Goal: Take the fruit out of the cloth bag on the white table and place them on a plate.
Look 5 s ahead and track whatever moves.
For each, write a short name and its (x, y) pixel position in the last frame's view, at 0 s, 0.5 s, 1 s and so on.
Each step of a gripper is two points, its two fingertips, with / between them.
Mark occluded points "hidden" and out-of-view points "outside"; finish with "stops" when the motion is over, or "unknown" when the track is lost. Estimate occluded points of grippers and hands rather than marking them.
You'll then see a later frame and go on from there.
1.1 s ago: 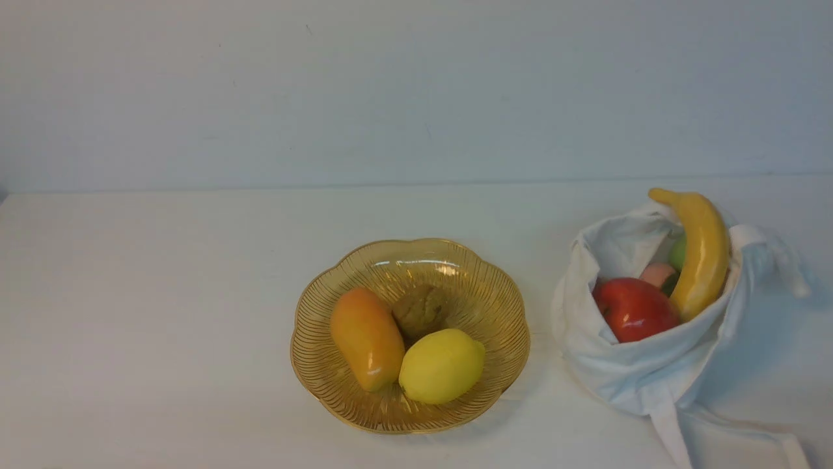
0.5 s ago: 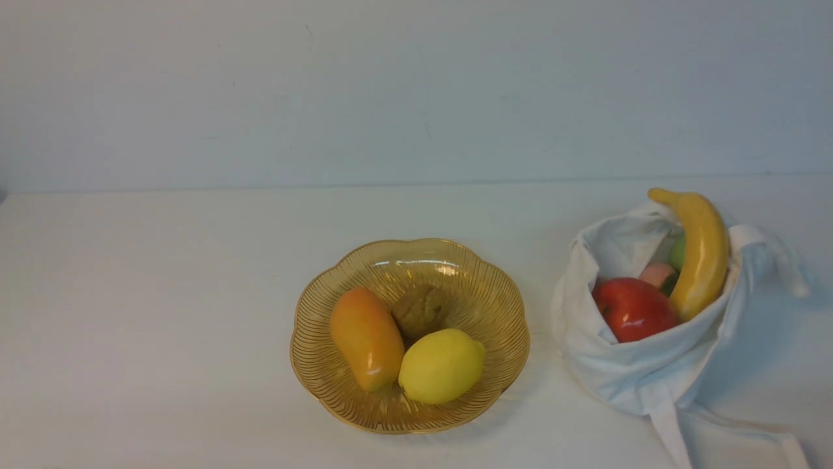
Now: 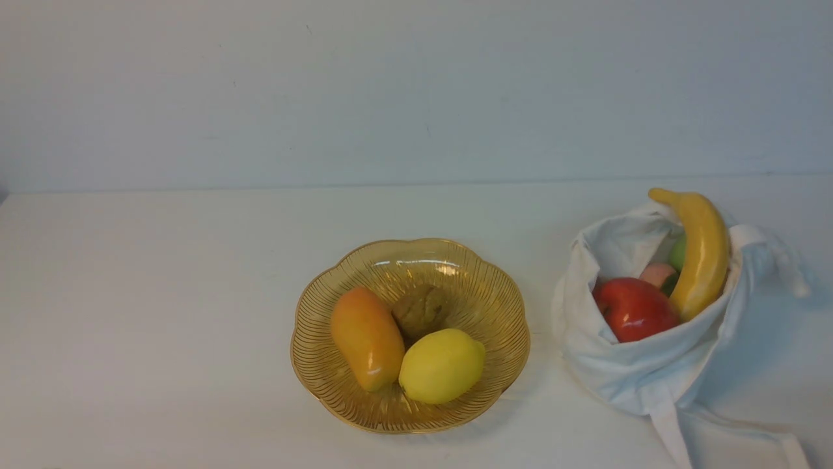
yellow banana: (699, 259) (699, 259) (699, 259) (699, 259) (699, 259) (701, 252) (703, 244) (705, 236) (719, 141) (494, 228) (442, 296)
robot's right gripper: outside outside outside outside (807, 193)/(807, 193) (685, 208)/(725, 194) (669, 222)/(701, 210) (691, 183)/(725, 171) (732, 64)/(773, 54) (491, 144)/(522, 134) (434, 234)/(462, 230)

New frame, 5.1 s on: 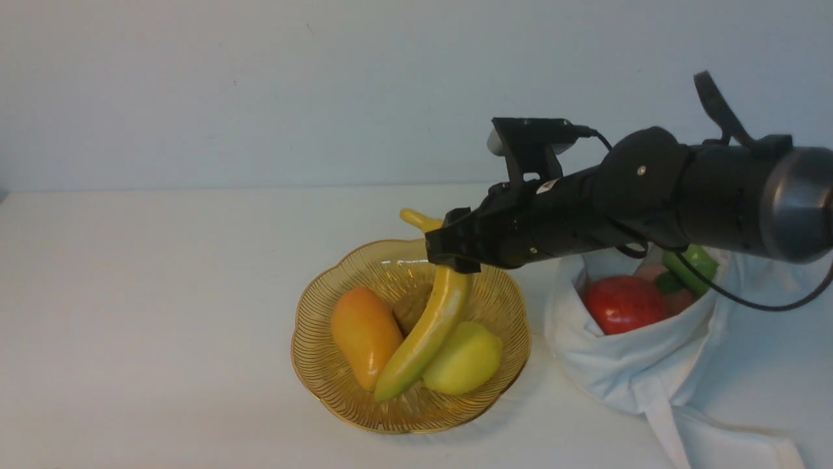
yellow banana: (432, 314) (427, 331) stops
robot's right gripper: (434, 250)/(461, 245) (425, 252)/(470, 245) (484, 122)/(529, 105) outside outside outside outside outside outside stops

